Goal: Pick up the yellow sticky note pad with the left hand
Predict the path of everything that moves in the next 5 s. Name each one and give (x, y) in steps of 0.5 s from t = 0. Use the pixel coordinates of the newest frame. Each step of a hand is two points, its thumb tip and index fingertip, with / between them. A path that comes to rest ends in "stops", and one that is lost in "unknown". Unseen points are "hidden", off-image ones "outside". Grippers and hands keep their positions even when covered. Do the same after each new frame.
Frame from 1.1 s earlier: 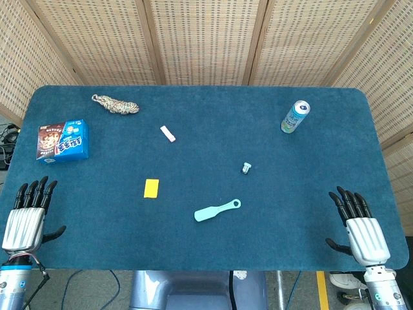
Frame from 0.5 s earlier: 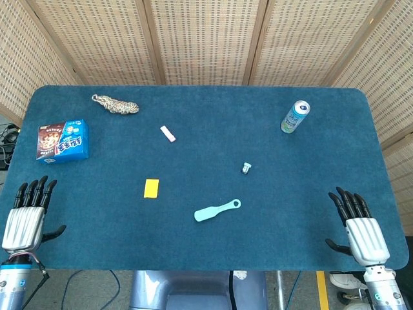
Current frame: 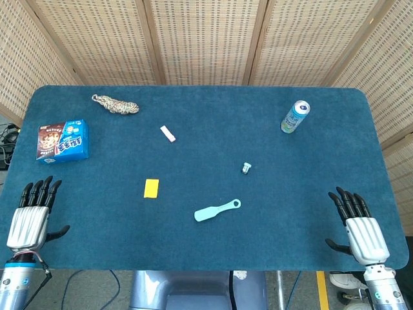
left robot hand: (69, 226)/(61, 180) (91, 222)/(89, 178) (117, 211)/(121, 171) (134, 203)/(140, 169) (142, 201)/(150, 167) (148, 199)/(155, 166) (152, 190)/(160, 161) (153, 189)/(160, 159) (151, 194)/(157, 164) (147, 194)/(151, 174) (150, 198)/(153, 179)
right robot hand: (325, 240)/(328, 192) (326, 238)/(330, 191) (328, 237)/(332, 190) stops

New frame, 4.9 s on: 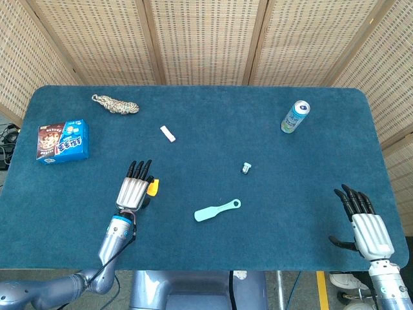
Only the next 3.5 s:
yellow sticky note pad: (152, 187) (152, 188) (152, 188) (152, 187) (152, 185) (151, 179) (155, 169) (158, 176)
left robot hand: (150, 198)/(153, 179) (150, 197)/(153, 180) (149, 196)/(152, 181) (148, 195)/(151, 182) (147, 190)/(150, 181) (147, 180)/(148, 173) (150, 170)/(150, 166) (151, 177)/(151, 173)

